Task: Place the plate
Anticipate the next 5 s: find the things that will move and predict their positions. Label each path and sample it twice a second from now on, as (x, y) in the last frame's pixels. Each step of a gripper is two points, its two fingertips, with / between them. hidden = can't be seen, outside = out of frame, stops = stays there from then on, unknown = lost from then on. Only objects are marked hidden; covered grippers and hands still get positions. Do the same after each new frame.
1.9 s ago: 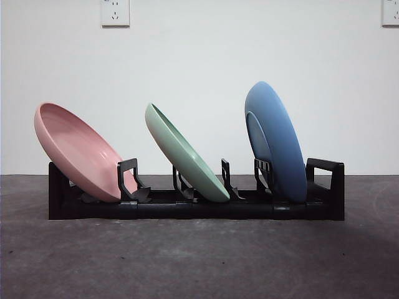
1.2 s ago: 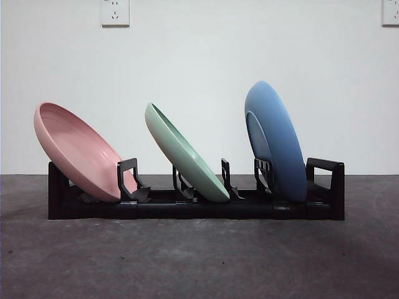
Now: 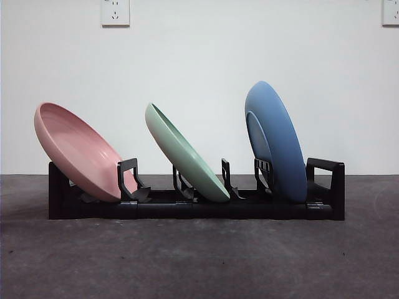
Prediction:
blue plate: (276, 141) (276, 141) (276, 141) (277, 131) hidden hidden (268, 109) (195, 181) (193, 223) (188, 239) (185, 247)
right gripper: outside (285, 17)/(306, 44) (247, 87)/(268, 99) (252, 85)/(259, 85) outside outside (280, 94)/(286, 87) (196, 198)/(202, 187) (186, 239)/(191, 228) outside outside

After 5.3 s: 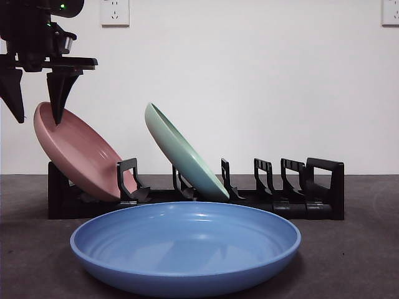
pink plate: (85, 153) (82, 145) (61, 72) (63, 51) (46, 115) (113, 167) (158, 208) (176, 230) (183, 236) stops
left gripper: (21, 122)/(57, 124) (41, 112)/(48, 113) (15, 40)/(23, 41) (5, 6)/(14, 7) outside (25, 140)/(29, 138) (68, 192)/(80, 191) (55, 189)/(85, 184) (3, 137)/(68, 120) outside outside

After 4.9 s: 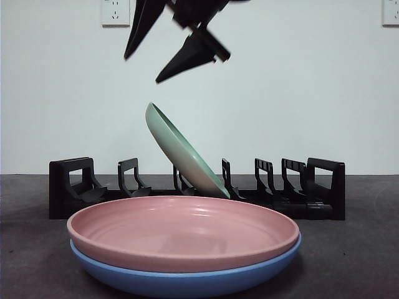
green plate: (186, 154) (186, 153) (177, 116) hidden hidden (198, 79) (198, 184) (183, 224) stops
right gripper: (125, 59)/(156, 82) (137, 107)/(156, 113) (143, 76)/(150, 75) outside outside (206, 62)/(209, 52) (231, 190)/(229, 176) (209, 227)/(207, 212) (191, 90)/(209, 85) (348, 45)/(369, 45) outside

